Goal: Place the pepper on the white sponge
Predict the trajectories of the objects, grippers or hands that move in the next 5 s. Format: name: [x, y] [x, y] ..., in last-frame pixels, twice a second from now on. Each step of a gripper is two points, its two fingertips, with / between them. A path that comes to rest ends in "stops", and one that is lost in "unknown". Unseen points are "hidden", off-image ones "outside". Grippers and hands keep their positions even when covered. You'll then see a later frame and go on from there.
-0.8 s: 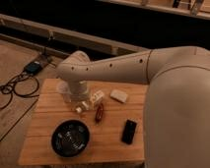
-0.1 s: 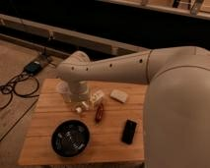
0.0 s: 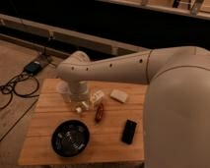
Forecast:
dark red pepper: [99, 113] [99, 113] [99, 113] [99, 113] [99, 113] [99, 113] [99, 113] [102, 113] [104, 111] [109, 102] [115, 92]
robot's right gripper: [74, 110]/[94, 108] [74, 110]/[94, 108] [74, 110]/[94, 108] [77, 109]/[96, 107] [89, 104]/[106, 102] [93, 108]/[109, 106] [95, 110]/[111, 109] [99, 112]/[108, 111] [104, 110]/[105, 110] [110, 100]/[112, 100] [117, 90]/[118, 90]

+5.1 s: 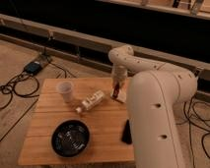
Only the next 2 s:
robot's right gripper: [118, 89]/[119, 89] [120, 89]/[121, 89] [120, 90]/[121, 90] [115, 91]/[125, 92] [110, 91]/[127, 93]

